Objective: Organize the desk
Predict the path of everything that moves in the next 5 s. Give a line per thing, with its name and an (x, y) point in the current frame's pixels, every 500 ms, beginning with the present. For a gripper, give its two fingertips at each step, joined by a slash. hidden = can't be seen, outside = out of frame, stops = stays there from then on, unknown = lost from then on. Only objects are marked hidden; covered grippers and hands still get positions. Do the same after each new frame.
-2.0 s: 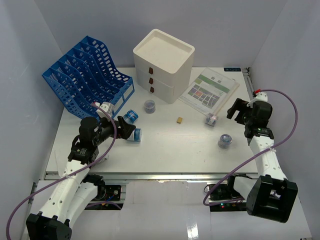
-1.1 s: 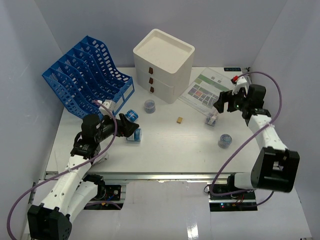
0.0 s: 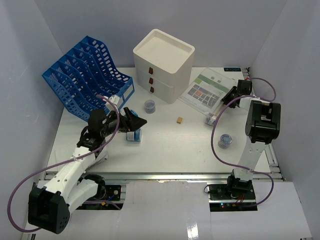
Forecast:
clear document pouch: (209, 92) (210, 92) (215, 93) (217, 95) (215, 97) (213, 97) (204, 99) (193, 94) (183, 103) (178, 114) (176, 118)
robot's left gripper: (137, 121)/(146, 121) (155, 123)/(165, 124) (178, 108)/(189, 113) (198, 103)/(209, 111) (206, 105)/(216, 116) (204, 102)/(213, 111) (201, 109)/(201, 109) (183, 109)/(183, 109) (173, 122)/(173, 122) (167, 130)/(167, 130) (163, 133)/(163, 133)
robot's right gripper: (222, 100)/(225, 103) (226, 103)/(226, 103) (230, 94)/(230, 95) (228, 96)/(228, 97) (221, 98)/(222, 99) (218, 96)/(218, 96) (213, 99)/(214, 99) (207, 97)/(215, 98) (201, 108)/(208, 100) (195, 111)/(199, 94) (194, 107)/(198, 90)

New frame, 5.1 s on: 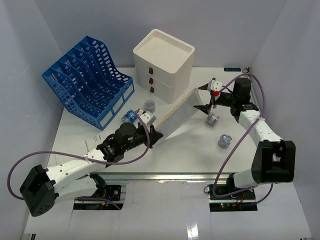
clear document pouch: (176, 118) (174, 121) (170, 128) (168, 128) (166, 128) (159, 123) (144, 104) (114, 77) (100, 65) (88, 59) (85, 58)
robot's left gripper: (163, 134)/(163, 134) (162, 136)/(162, 136) (157, 131)/(166, 139) (172, 117)/(179, 125) (179, 128)/(179, 128) (166, 120)/(166, 120) (142, 98)/(142, 98) (117, 73)/(117, 73) (103, 56)/(103, 56) (91, 53)/(91, 53) (89, 51)/(89, 51)
robot's right gripper: (194, 105)/(198, 88) (191, 108)/(191, 99) (192, 114)/(191, 114) (193, 119)/(193, 118) (194, 122)/(194, 120) (197, 124)/(202, 105) (198, 123)/(207, 107) (198, 121)/(208, 106) (196, 125)/(205, 111) stops

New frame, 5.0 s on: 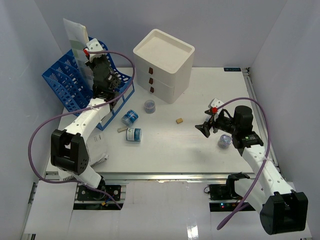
clear document pouch: (85, 58) (81, 61) (81, 61) (82, 61) (83, 65) (87, 72) (92, 77) stops
robot's left gripper: (89, 51)/(89, 51) (87, 55)/(87, 55) (88, 56)/(88, 56) (92, 56)/(92, 56) (96, 59)/(96, 59) (97, 71)/(105, 68) (99, 66)/(115, 61) (103, 94)/(118, 91) (102, 114)/(116, 111) (88, 133)/(99, 127) (77, 142)/(88, 134)
robot's right gripper: (195, 125)/(205, 112) (196, 125)/(205, 112) (195, 125)/(205, 112) (195, 125)/(205, 112) (195, 127)/(204, 114) (195, 128)/(204, 115) (197, 129)/(206, 115) (195, 135)/(201, 121) (180, 144)/(181, 129) (135, 148)/(134, 135) (117, 161)/(106, 147)

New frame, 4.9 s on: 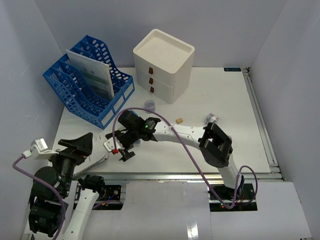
white spiral-bound manual: (81, 157) (81, 157) (81, 157) (81, 156) (80, 145) (91, 152) (96, 154) (102, 155) (106, 158) (116, 141) (127, 133)
robot's left gripper: (80, 140)/(90, 132) (76, 146)/(85, 138) (78, 148)/(85, 139) (83, 149)/(90, 139) (88, 150)/(92, 138) (87, 146)/(89, 130) (89, 145)/(89, 127) (92, 148)/(93, 130) (98, 144)/(98, 134) (110, 135)/(110, 135) (124, 128)/(124, 128)
robot's right gripper: (119, 160)/(108, 145) (109, 158)/(100, 145) (104, 158)/(97, 145) (102, 157)/(101, 155) (98, 139)/(98, 137) (108, 139)/(108, 138) (113, 141)/(113, 140) (118, 143)/(117, 142) (122, 144)/(122, 143) (131, 151)/(129, 142) (160, 118)/(164, 99)

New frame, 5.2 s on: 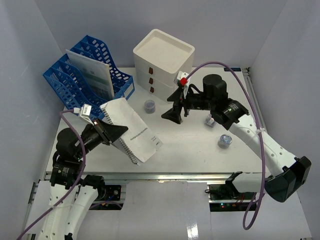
white spiral-bound manual: (131, 131) (142, 124) (146, 121) (148, 119) (148, 117) (151, 119) (159, 124) (161, 130) (161, 133) (159, 134) (157, 133)
robot's left gripper: (127, 126)/(127, 126) (136, 123)/(136, 123) (141, 120)/(141, 120) (142, 120)/(142, 120) (132, 113)/(140, 122) (127, 117)/(138, 129) (124, 116)/(136, 130) (128, 115)/(139, 131) (135, 124)/(141, 143) (138, 124)/(142, 143) (139, 130)/(141, 142)
robot's right gripper: (161, 115)/(167, 100) (157, 117)/(162, 106) (156, 121)/(154, 112) (156, 119)/(156, 118) (159, 116)/(159, 115) (169, 110)/(169, 110) (176, 115)/(176, 114) (180, 125)/(180, 125) (180, 126)/(180, 125) (178, 127)/(178, 126) (173, 127)/(173, 126)

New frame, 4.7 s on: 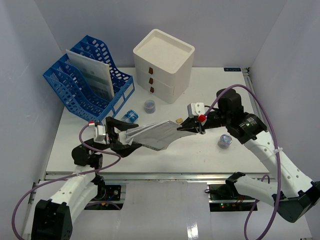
white spiral-bound manual: (158, 134) (156, 133) (142, 109) (104, 81) (81, 74) (72, 74) (76, 76) (80, 78) (82, 80) (89, 95) (90, 96)
robot's left gripper: (138, 125)/(142, 144) (140, 134)/(141, 137) (132, 120)/(132, 120) (93, 85)/(93, 85) (63, 77)/(63, 77) (75, 72)/(75, 72) (77, 75)/(77, 75) (83, 74)/(83, 74) (85, 74)/(85, 73) (92, 84)/(109, 77) (134, 87)/(144, 91)
robot's right gripper: (176, 128)/(176, 127) (171, 126)/(171, 125) (170, 123)/(174, 105) (180, 119)/(190, 105) (181, 128)/(190, 114) (182, 129)/(190, 115) (182, 129)/(190, 115) (182, 128)/(190, 114) (183, 128)/(191, 114) (186, 132)/(192, 116) (190, 135)/(195, 120)

